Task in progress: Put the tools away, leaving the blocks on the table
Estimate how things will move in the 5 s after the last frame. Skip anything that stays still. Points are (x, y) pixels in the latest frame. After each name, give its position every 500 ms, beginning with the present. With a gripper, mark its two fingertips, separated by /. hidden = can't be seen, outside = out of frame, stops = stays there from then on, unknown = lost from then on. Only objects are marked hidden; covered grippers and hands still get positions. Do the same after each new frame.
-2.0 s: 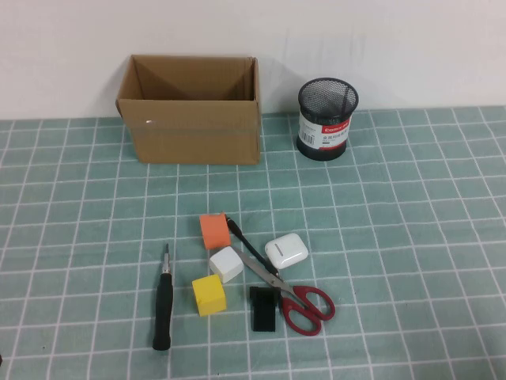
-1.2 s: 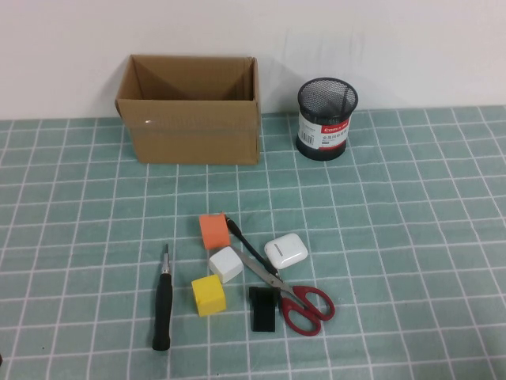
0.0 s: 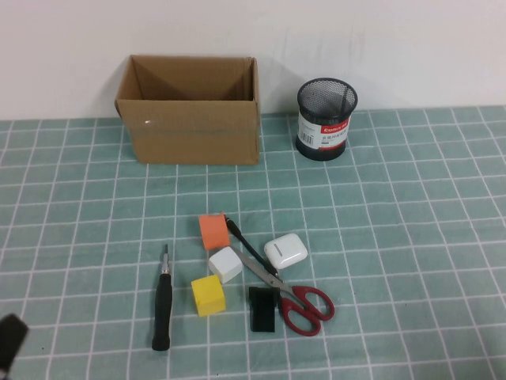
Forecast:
black-handled screwdriver: (163, 303) (163, 303) (163, 303) (163, 303) (162, 303) (169, 252) (191, 161) (239, 130) (286, 100) (334, 70) (334, 71)
robot's left gripper: (14, 325)/(14, 325) (80, 307)/(80, 307) (164, 302)/(166, 302) (146, 289)/(174, 292) (150, 302)/(174, 305) (166, 255)/(180, 259) (186, 160)/(201, 166) (307, 77)/(321, 83) (355, 60)/(367, 66) (331, 65)/(343, 69) (326, 65)/(338, 69)

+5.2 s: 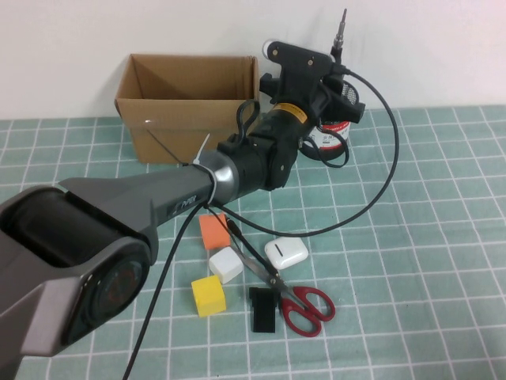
black-handled screwdriver: (334, 72) (338, 73) hidden hidden hidden (319, 104) stops
robot's left gripper: (329, 66)/(340, 70) (332, 67)/(345, 71) (328, 68)/(343, 72) (361, 132)/(372, 137) (330, 209)/(331, 210) (167, 214)/(167, 214) (60, 278)/(60, 278) outside outside (0, 359)/(0, 359) (0, 359)/(0, 359)

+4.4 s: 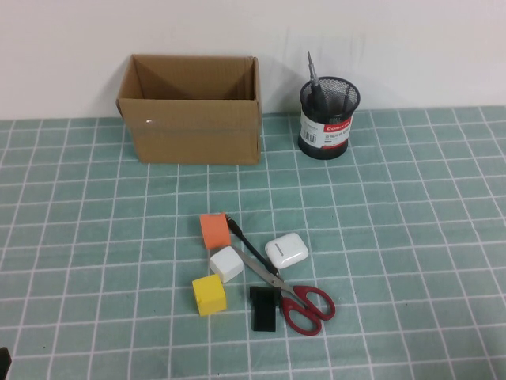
black plastic clip: (264, 309) (264, 309) (264, 309) (264, 309) (264, 309) (264, 309) (264, 309) (262, 311) (256, 317) (247, 324) (247, 324)
robot's right gripper: outside outside outside outside outside outside (404, 269)/(404, 269) (295, 254)/(296, 252) (263, 291)/(265, 290) (250, 264)/(257, 257) (255, 272)/(263, 260)

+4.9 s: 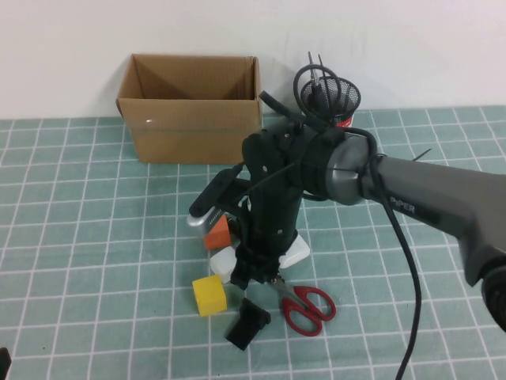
red-handled scissors: (293, 296) (293, 296) (293, 296) (293, 296) (293, 296) (297, 293) (302, 289) hidden hidden hidden hidden
robot's right gripper: (257, 275)/(265, 263) (257, 272)/(264, 260) (248, 268)/(257, 256) (247, 276)/(255, 264) (249, 279)/(257, 267) (257, 277)/(266, 265) (263, 268)/(265, 265) (269, 130)/(272, 126) (175, 7)/(177, 3) (186, 47)/(188, 42) (192, 66)/(202, 42)

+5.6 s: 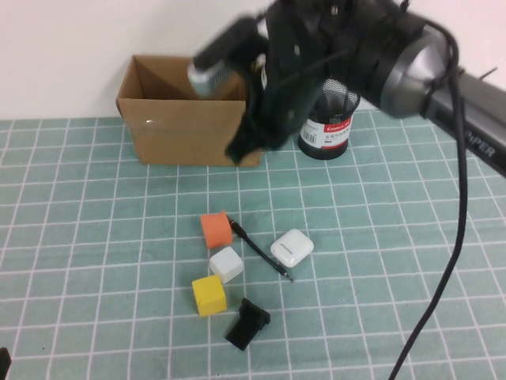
thin black pen-like tool: (259, 249) (259, 249) (259, 249) (259, 249) (282, 216) (328, 137) (337, 86) (329, 104) (325, 104) stops
robot's right gripper: (262, 143)/(266, 140) (247, 226)/(251, 223) (232, 226)/(243, 219) (233, 234)/(243, 226) (245, 224)/(247, 223) (323, 74)/(326, 73) (342, 6)/(345, 6) (331, 47)/(352, 45) (392, 12)/(394, 12) (504, 100)/(504, 100) outside

